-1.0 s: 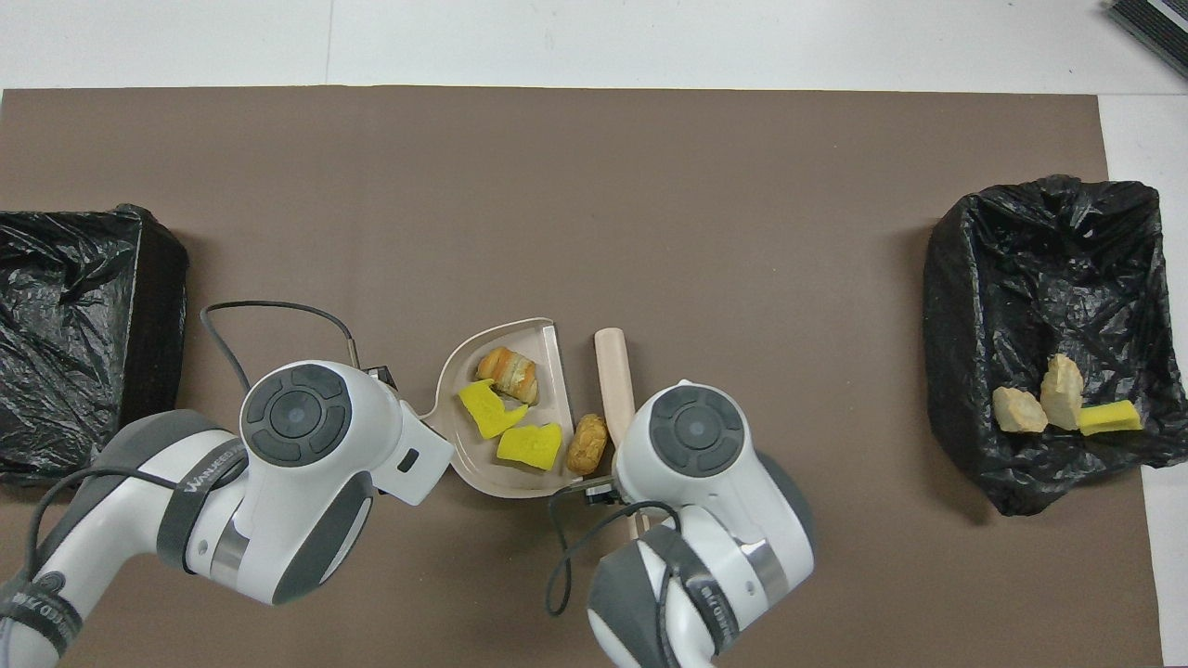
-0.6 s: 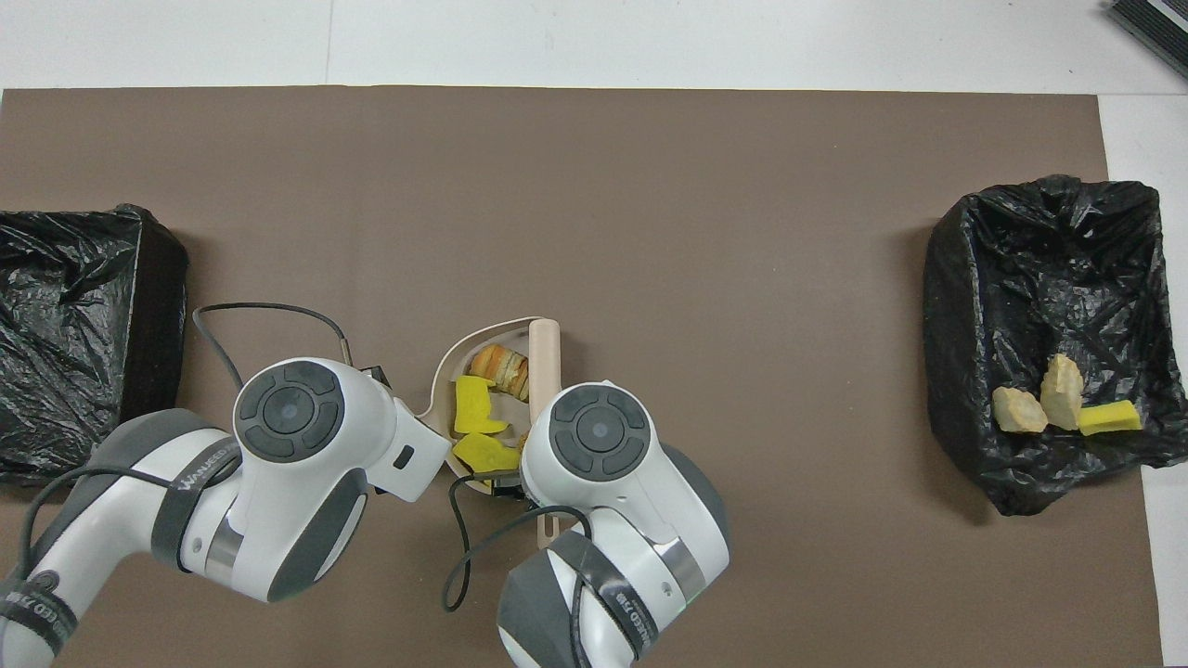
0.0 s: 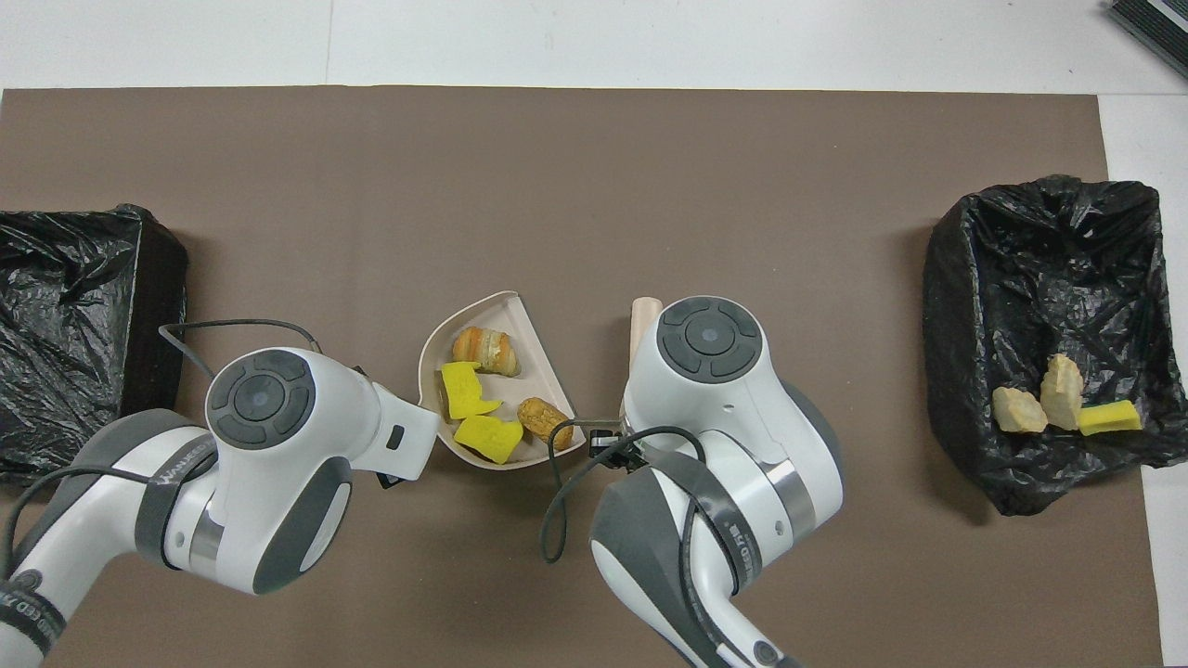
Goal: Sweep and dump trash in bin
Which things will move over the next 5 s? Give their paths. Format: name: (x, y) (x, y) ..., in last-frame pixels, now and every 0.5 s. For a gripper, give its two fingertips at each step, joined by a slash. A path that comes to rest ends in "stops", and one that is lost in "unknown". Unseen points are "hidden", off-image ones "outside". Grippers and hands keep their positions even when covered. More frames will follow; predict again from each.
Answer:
beige dustpan: (475, 390) (427, 325) (282, 251) (116, 268) (20, 325) (4, 380) hidden hidden (142, 245) (353, 231) (513, 250)
beige hand brush: (642, 414) (613, 465) (576, 525) (581, 540) stops
tan and orange bread piece: (484, 349) (418, 286) (266, 218) (93, 230) hidden hidden (33, 286) (33, 286) hidden (33, 286) (33, 286)
brown nugget: (544, 421) (496, 340) (358, 238) (181, 256) (71, 309) (60, 351) (80, 344) (78, 345) (78, 345) hidden (78, 345)
yellow sponge piece: (466, 390) (409, 333) (267, 269) (95, 288) hidden hidden (19, 341) (29, 355) (20, 362) hidden (20, 362)
yellow sponge piece: (488, 438) (443, 371) (321, 289) (137, 307) hidden hidden (20, 405) (25, 411) (14, 422) stops
robot's left gripper: (397, 441)/(388, 419) (350, 396)/(334, 378) (227, 352)/(203, 341) (27, 366)/outside outside outside outside outside outside (335, 322)/(306, 318) (531, 339)/(506, 339)
robot's right gripper: (653, 467)/(633, 466) (630, 526)/(609, 528) (587, 587)/(567, 588) (594, 598)/(549, 600) (629, 530)/(546, 532) (746, 385)/(656, 393) (932, 312)/(837, 329) (1061, 294)/(964, 303) (1120, 302)/(1015, 309) stops

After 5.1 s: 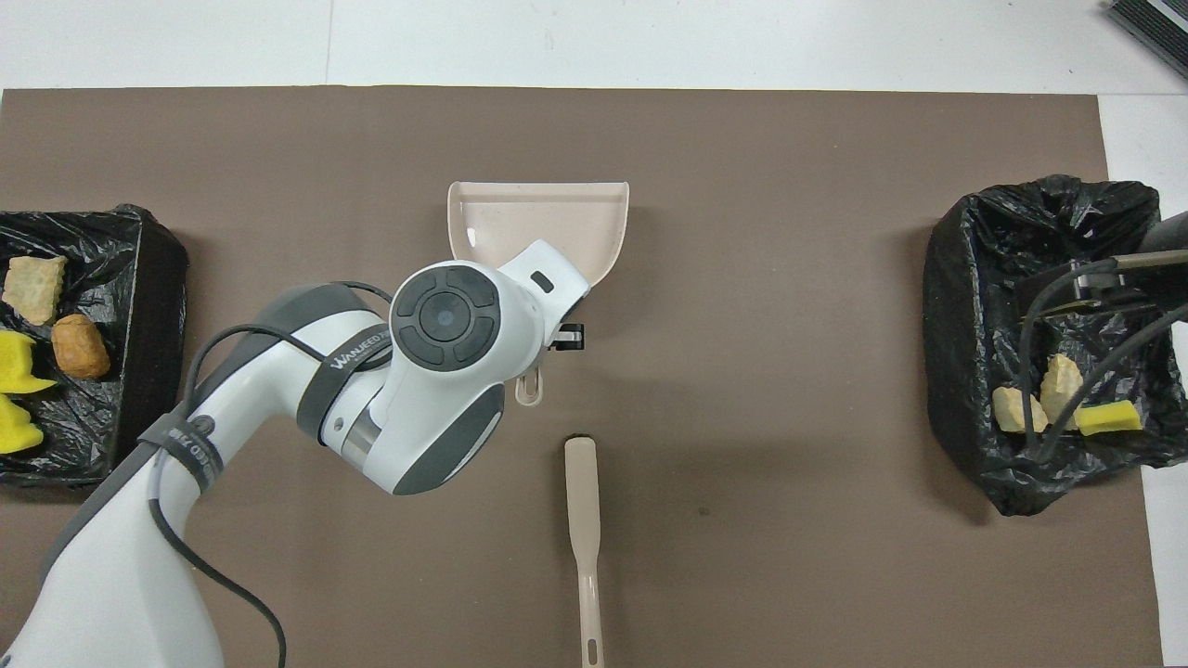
beige dustpan: (537, 254) (568, 269) (580, 285) stops
robot's left gripper: (541, 339)/(517, 339) (575, 354)/(551, 353) (594, 359)/(565, 360) (528, 295)/(458, 309) (400, 265)/(321, 280) (228, 294)/(134, 299) (111, 331)/outside (98, 358)/outside (109, 356)/outside (104, 366)/outside (103, 366)/outside

